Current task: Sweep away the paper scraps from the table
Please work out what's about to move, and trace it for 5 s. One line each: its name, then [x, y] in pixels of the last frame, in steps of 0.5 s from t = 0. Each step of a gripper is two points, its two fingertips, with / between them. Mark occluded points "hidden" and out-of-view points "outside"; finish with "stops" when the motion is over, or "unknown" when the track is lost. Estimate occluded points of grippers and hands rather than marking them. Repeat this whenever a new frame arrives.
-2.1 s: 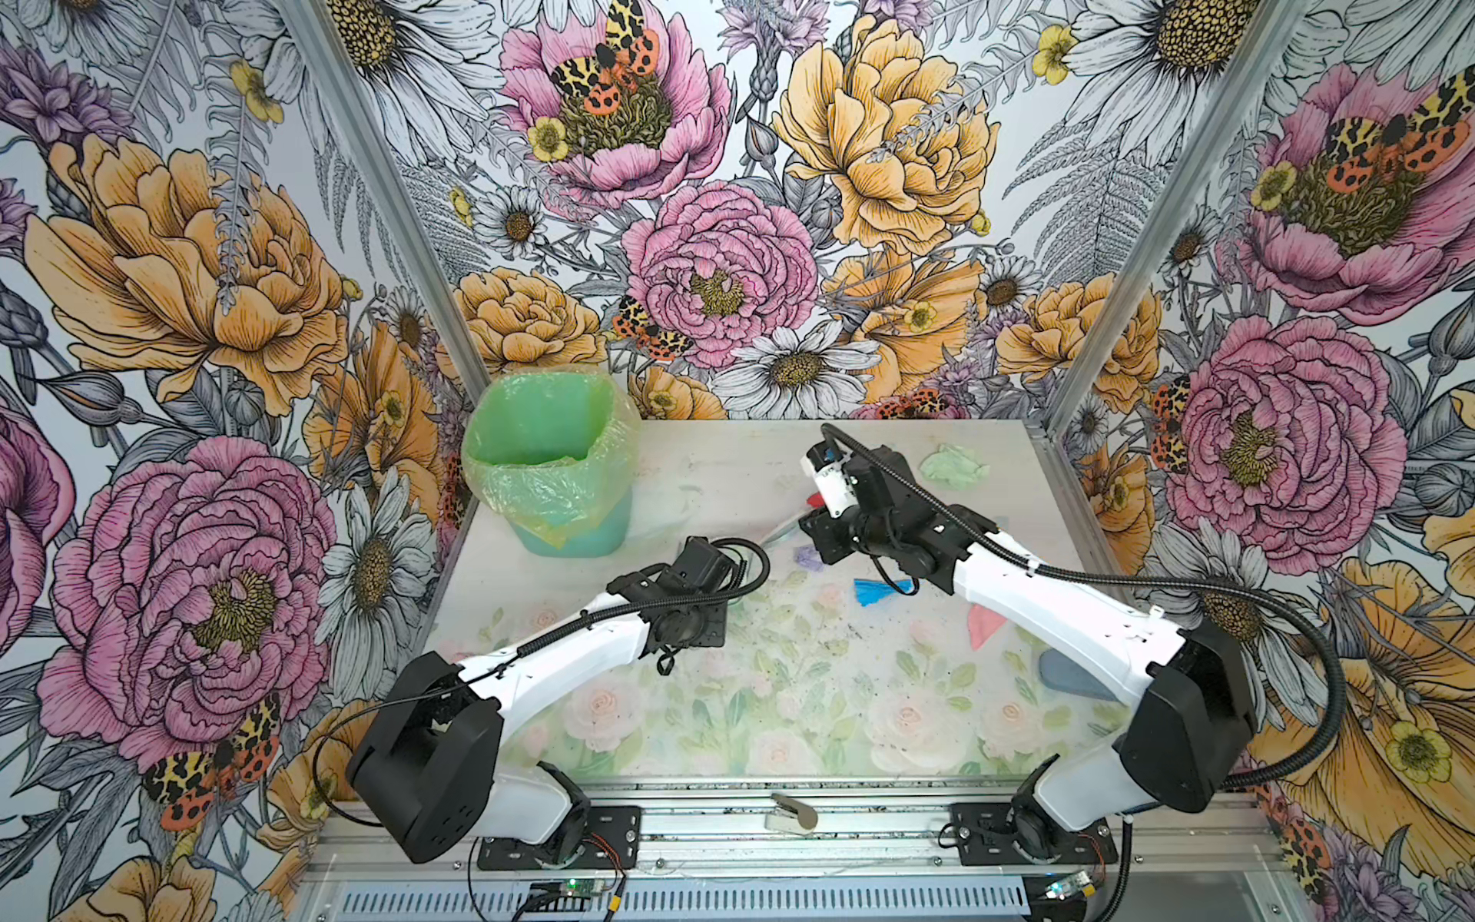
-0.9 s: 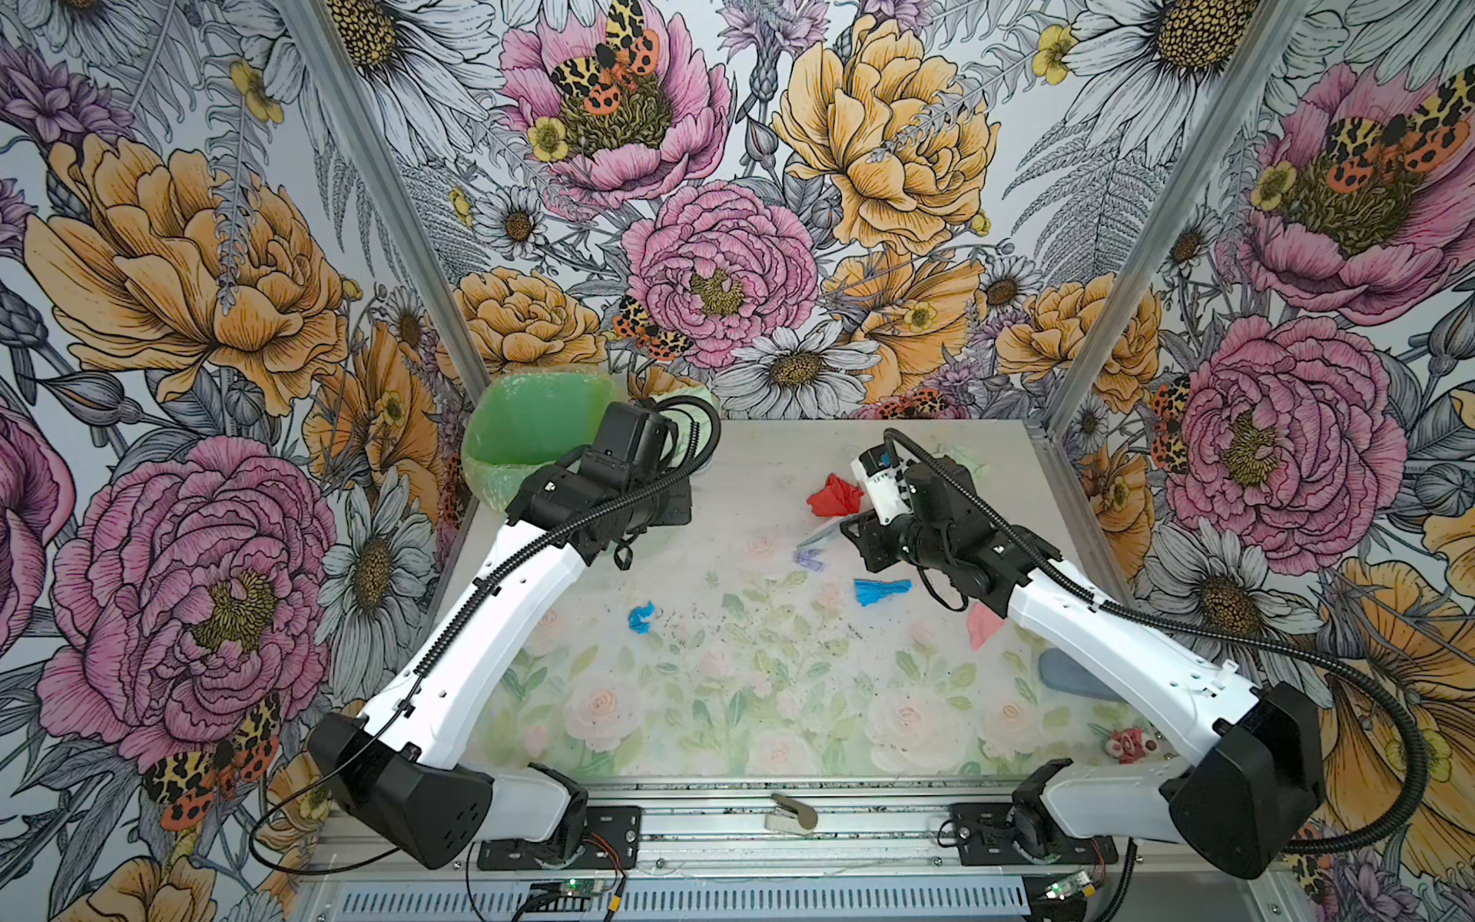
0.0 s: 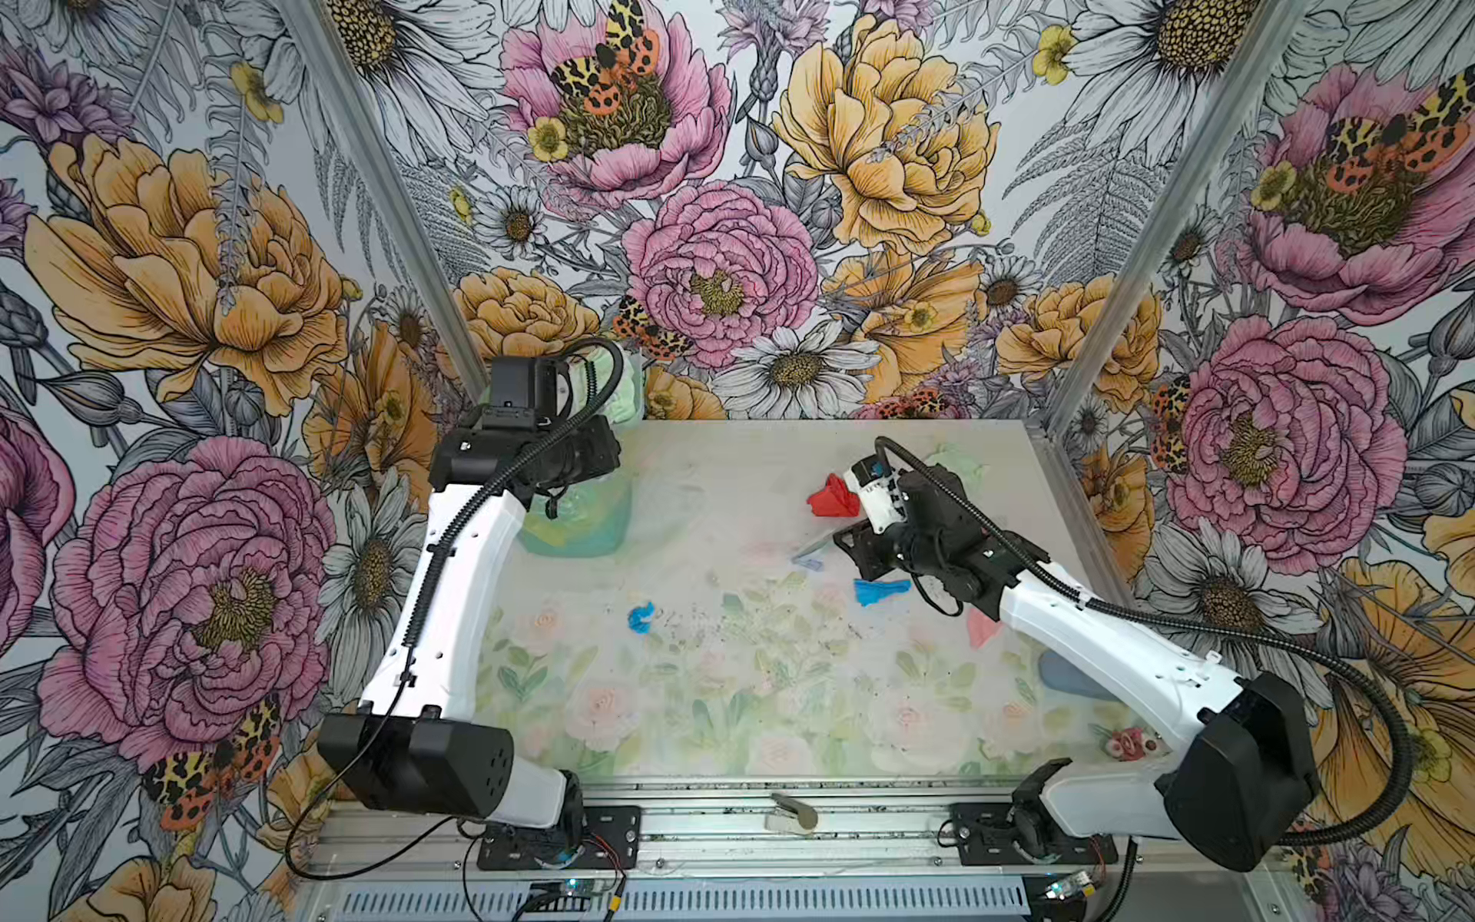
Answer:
grey-blue dustpan: [599, 390] [592, 388] [589, 386] [583, 378] [578, 368] [572, 364] [569, 368] [574, 396] [578, 437] [583, 460] [621, 482]
small hand brush: [823, 544] [823, 544] [823, 544] [823, 544] [821, 545] [819, 549] [817, 548] [752, 558] [668, 596] [668, 621] [724, 587]
large light green paper scrap: [599, 378] [598, 378] [599, 381] [587, 372] [563, 370] hidden hidden hidden hidden hidden hidden
small blue paper scrap: [641, 615] [641, 615] [641, 615] [641, 615] [641, 615] [641, 615] [641, 615] [641, 615] [643, 615] [654, 604] [708, 568]
robot's left gripper: [606, 452]/[617, 448] [607, 446]/[616, 441] [616, 439]/[623, 433] [616, 428]/[620, 421] [602, 415]/[604, 408] [597, 410]/[597, 402] [596, 406]/[596, 398] [601, 439]/[606, 433] [594, 504]/[602, 500] [596, 517]/[604, 513] [624, 541]/[633, 537]
robot's right gripper: [837, 538]/[846, 534] [834, 539]/[844, 535] [834, 539]/[844, 535] [834, 539]/[844, 535] [833, 540]/[843, 536] [831, 544]/[840, 540] [830, 545]/[839, 541] [782, 543]/[790, 537] [678, 598]/[684, 589] [668, 626]/[673, 617] [740, 588]/[747, 580]

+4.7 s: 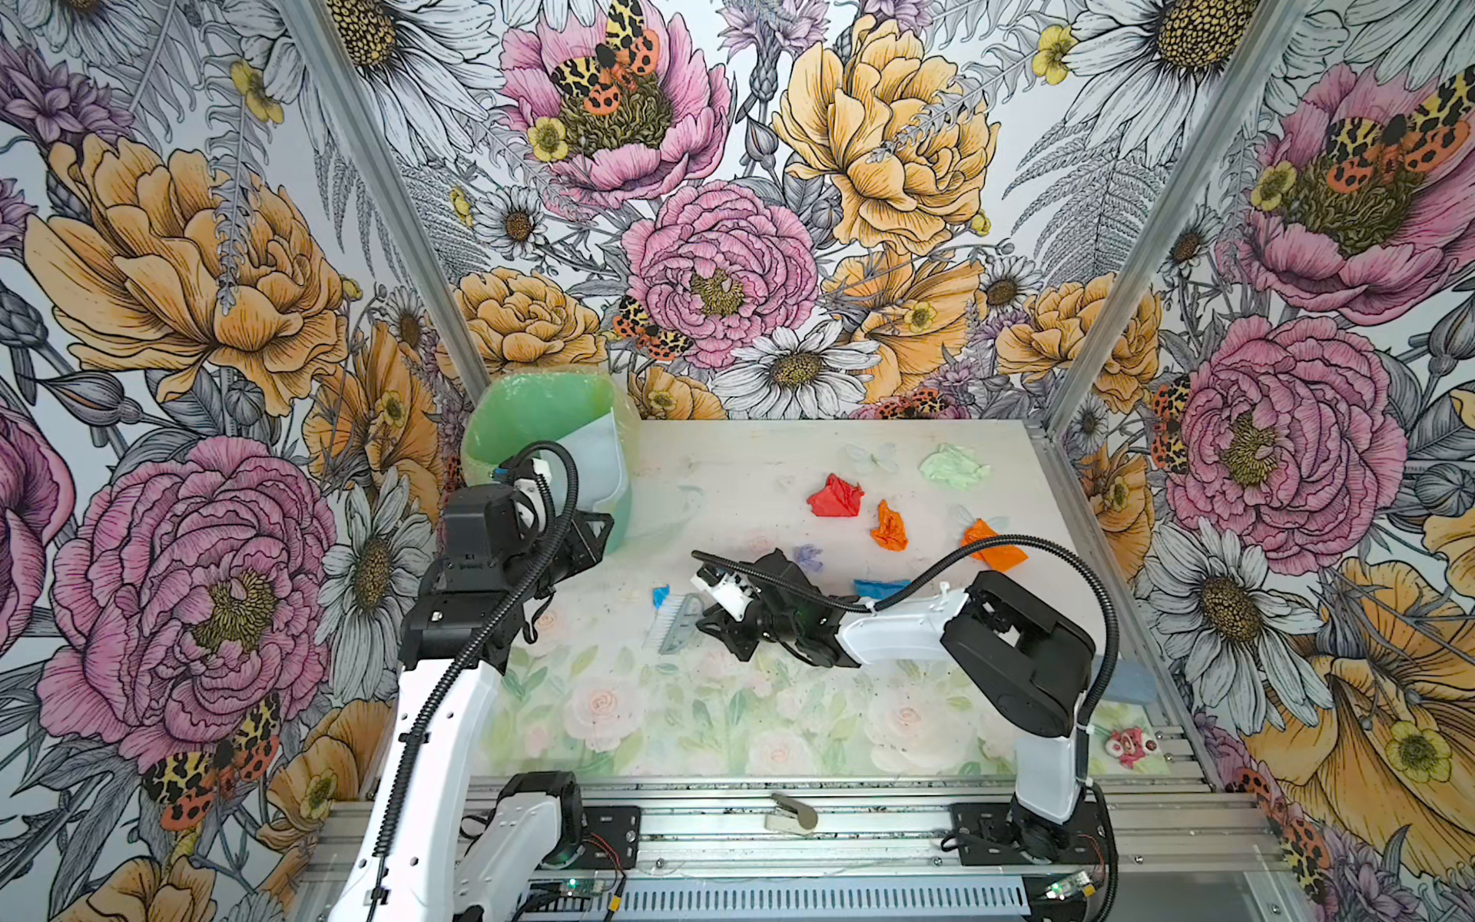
grey-blue dustpan: [585, 466] [645, 493] [691, 535] [714, 571] [740, 597] [745, 611] [747, 618] stops
small hand brush: [682, 620] [751, 565] [779, 500] [780, 486] [784, 515] [783, 534] [786, 562] [832, 537] [834, 538] [809, 564] [804, 577]
small blue paper scrap: [659, 597] [740, 549] [767, 532] [767, 530] [767, 532] [768, 545] [770, 572] hidden hidden hidden hidden
robot's left gripper: [601, 525]/[610, 521] [646, 553]/[656, 550] [680, 589]/[691, 588] [694, 617]/[705, 618] [706, 639]/[716, 641] [715, 660]/[725, 664] [721, 662]/[730, 665] stops
robot's right gripper: [701, 623]/[706, 614] [764, 566]/[771, 560] [794, 506]/[803, 501] [784, 475]/[793, 474] [773, 510]/[782, 507] [778, 521]/[787, 518] [772, 553]/[781, 550] [817, 530]/[828, 528] [836, 527]/[847, 528] [802, 559]/[813, 560] [790, 573]/[801, 575]

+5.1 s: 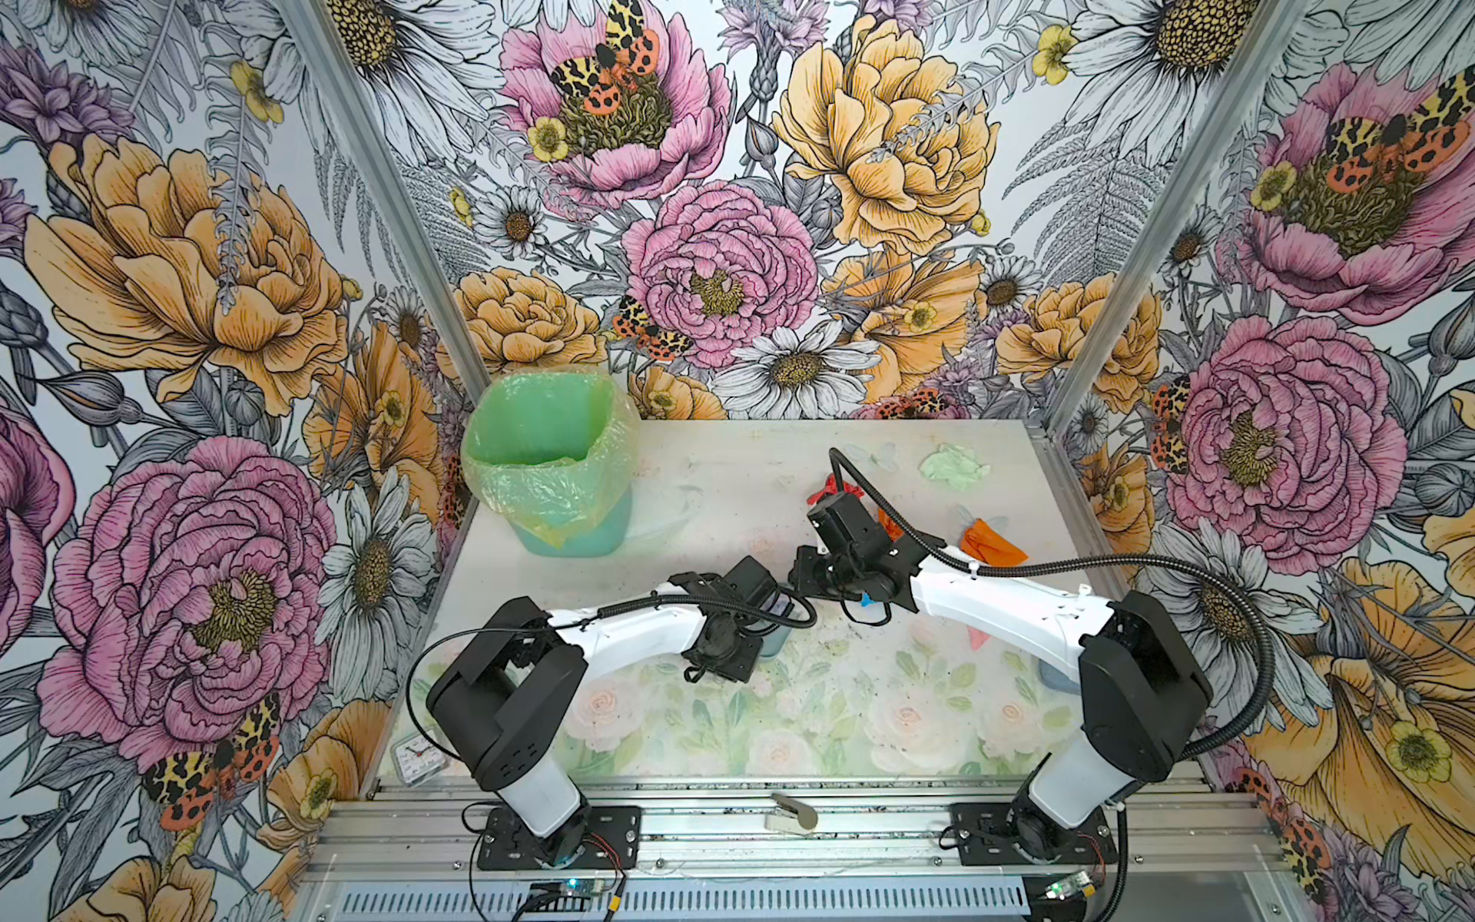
grey-blue dustpan: [756, 622] [758, 619] [764, 612] [767, 607] [766, 598] [763, 581] [755, 545] [741, 498] [691, 458] [625, 420] [598, 404]
small hand brush: [804, 579] [808, 582] [813, 585] [820, 575] [834, 551] [849, 532] [864, 523] stops
small blue paper scrap: hidden hidden hidden hidden hidden hidden hidden hidden [693, 463] [624, 423] [579, 410]
purple paper scrap: hidden hidden [784, 602] [785, 598] [782, 592] [777, 576] [769, 541] [753, 493] [705, 452] [643, 420] [610, 415]
robot's left gripper: [728, 665]/[738, 669] [728, 665]/[738, 669] [736, 657]/[745, 661] [741, 653]/[750, 656] [742, 650]/[752, 653] [737, 634]/[747, 638] [734, 590]/[744, 593] [717, 539]/[728, 543] [677, 500]/[689, 503] [620, 472]/[632, 472] [599, 461]/[610, 460]
robot's right gripper: [791, 578]/[801, 580] [792, 584]/[802, 586] [804, 594]/[814, 595] [811, 577]/[822, 577] [839, 545]/[849, 546] [862, 522]/[873, 524] [881, 516]/[892, 518] stops

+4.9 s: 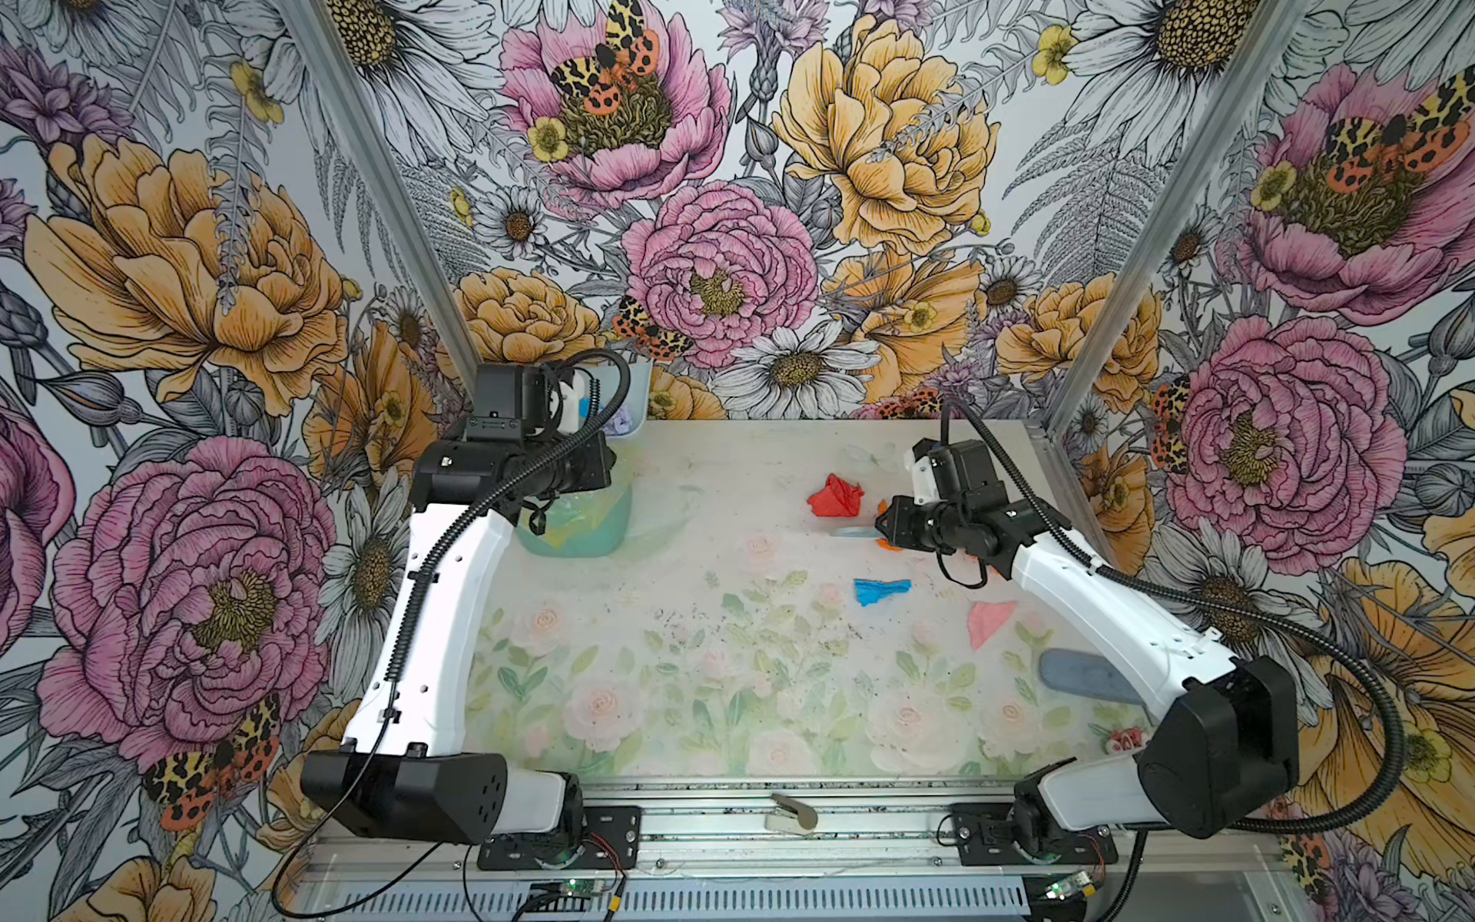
grey-blue dustpan: [602, 403] [585, 406] [576, 396] [578, 383] [572, 356] [553, 342] [537, 334] [544, 345] [567, 383] [620, 414] [670, 464]
small hand brush: [862, 530] [864, 532] [864, 534] [864, 535] [867, 539] [867, 539] [867, 539] [867, 539] [867, 539] [869, 537] [883, 558]
purple paper scrap: [615, 415] [590, 417] [573, 408] [569, 406] hidden hidden hidden hidden hidden hidden hidden
robot's left gripper: [600, 461]/[612, 459] [583, 459]/[593, 456] [582, 446]/[589, 440] [590, 434]/[593, 427] [589, 406]/[589, 398] [584, 393]/[579, 386] [570, 393]/[565, 387] [570, 397]/[565, 390] [572, 393]/[574, 387] [636, 466]/[644, 462] [680, 498]/[690, 497]

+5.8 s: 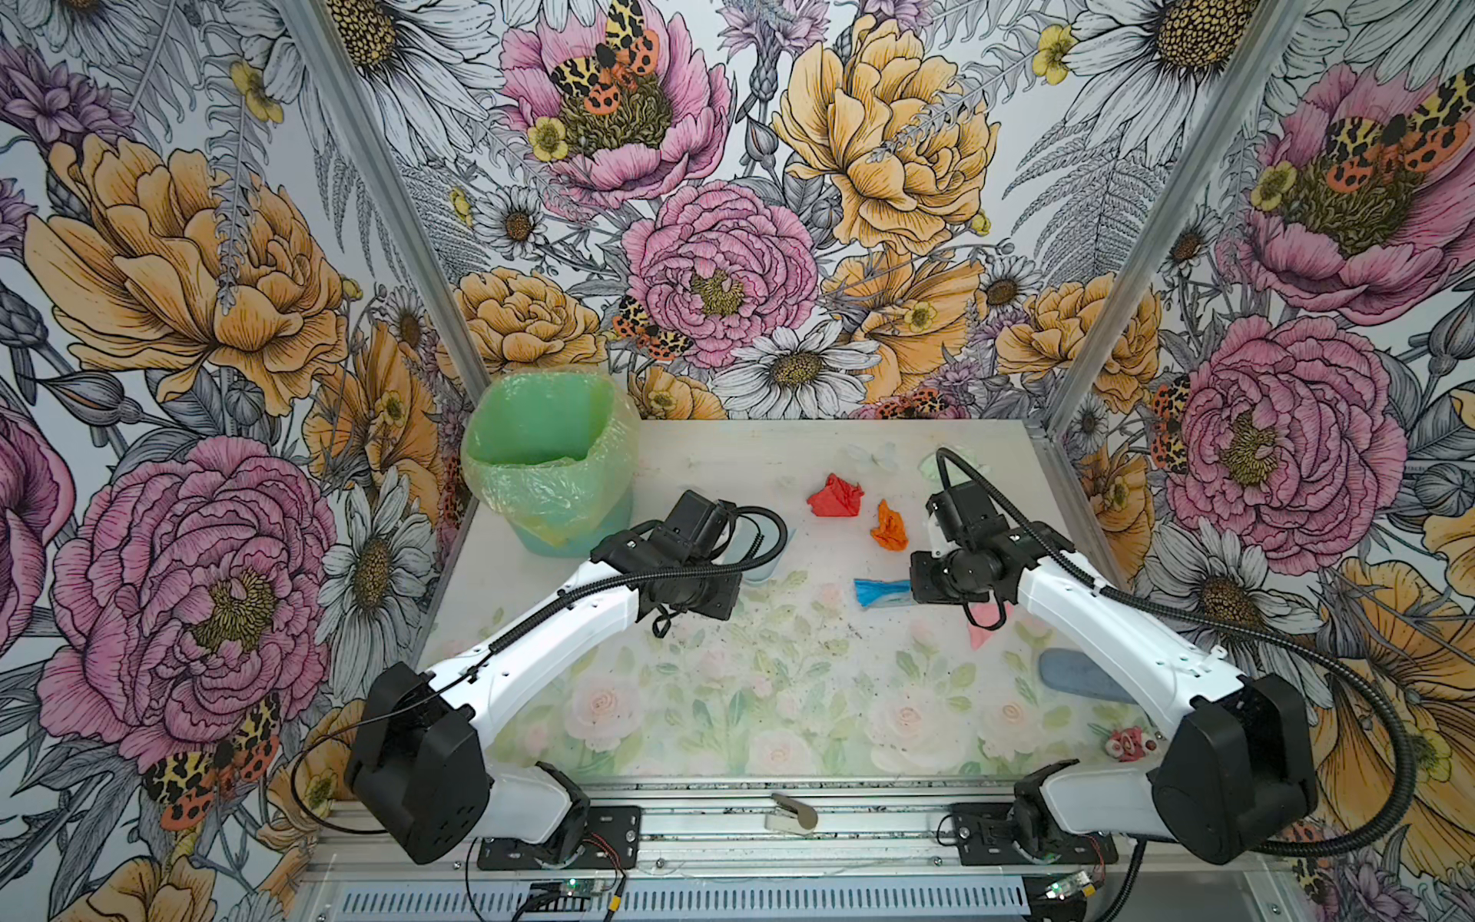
grey-blue dustpan: [744, 549] [759, 572] [767, 579] [774, 583] stops
small hand brush: [906, 595] [902, 585] [905, 557] [902, 510] [881, 472] [859, 470] [839, 499] [829, 501] [826, 508] [824, 532] [826, 549]
red paper scrap: [834, 496] [834, 496] [834, 496] [834, 496] [834, 496] [831, 498] [824, 509] [802, 533] [797, 539] [796, 563] [794, 585]
robot's left gripper: [722, 593]/[732, 596] [733, 614]/[743, 617] [732, 626]/[742, 630] [740, 617]/[749, 621] stops
robot's right gripper: [916, 586]/[927, 587] [909, 563]/[921, 564] [913, 557]/[925, 557] [927, 455]/[940, 456] [894, 436]/[904, 439] [847, 462]/[857, 464] [839, 494]/[849, 496] [830, 498]/[839, 500] [841, 491]/[851, 493] [822, 527]/[832, 528] [813, 549]/[823, 550]

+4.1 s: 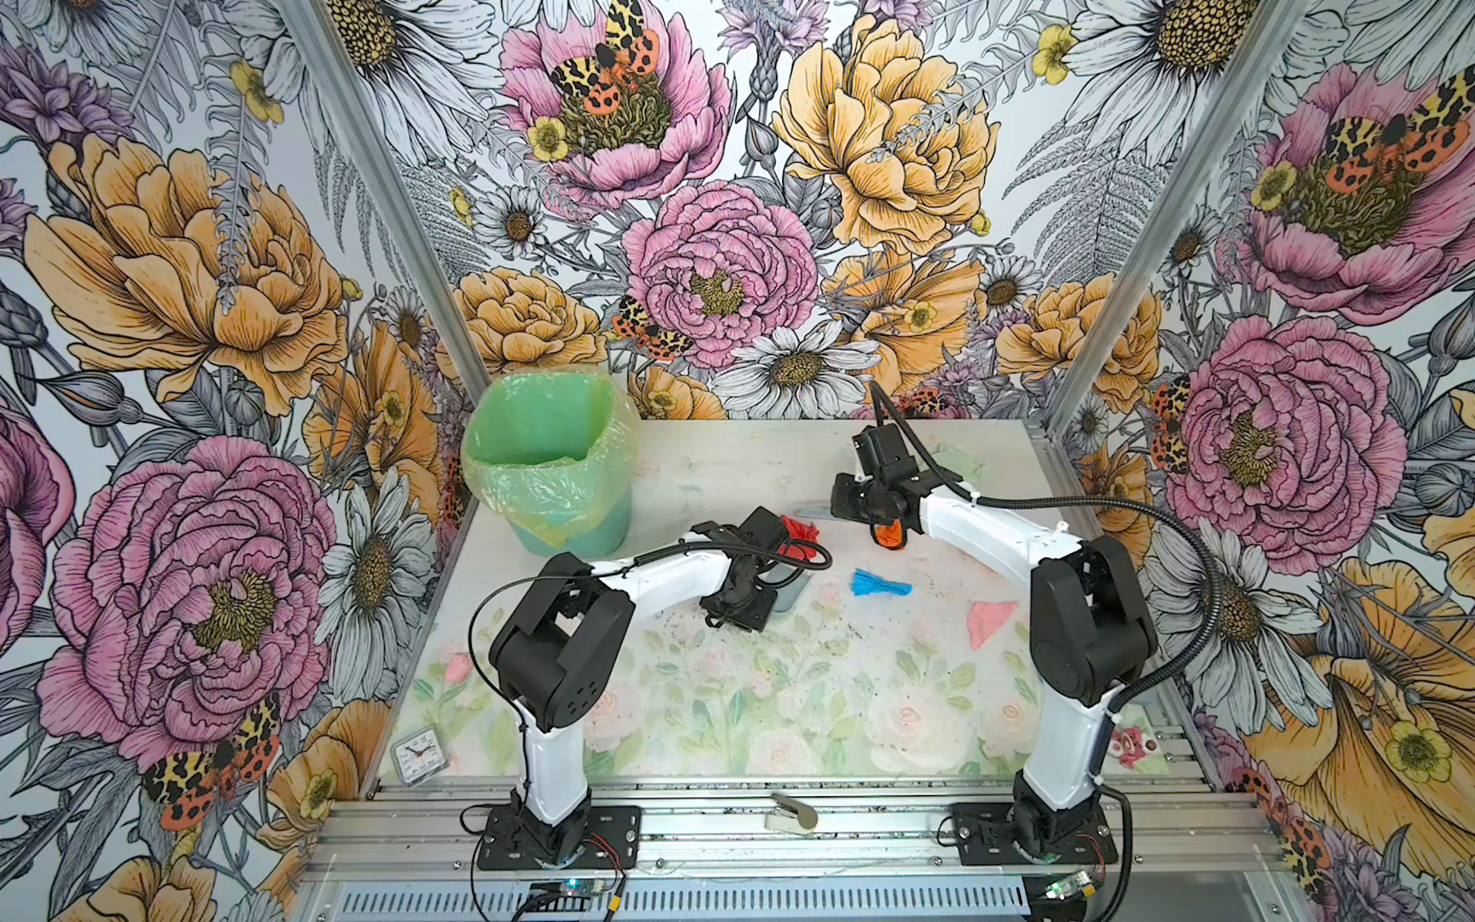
grey-blue dustpan: [774, 583] [776, 583] [779, 586] [783, 577] [778, 557] [746, 511] [697, 457] [643, 422] [620, 409] [597, 397] [578, 387]
small hand brush: [825, 509] [823, 537] [828, 549] [850, 526] [870, 508] [877, 507] [878, 509] stops
red paper scrap: [797, 539] [796, 569] [794, 586] [794, 578] [790, 557] [757, 509] [707, 455] [652, 420] [619, 412] [585, 403] [558, 396]
robot's left gripper: [743, 620]/[752, 623] [743, 620]/[753, 624] [750, 619]/[760, 623] [752, 613]/[761, 616] [750, 597]/[759, 601] [733, 558]/[743, 561] [676, 504]/[687, 505] [630, 469]/[640, 468] [606, 457]/[614, 453] [595, 442]/[602, 437] [589, 436]/[593, 430]
robot's right gripper: [834, 501]/[844, 503] [822, 536]/[832, 537] [815, 548]/[826, 549] [858, 513]/[869, 516] [887, 494]/[898, 497] [893, 499]/[904, 501] stops

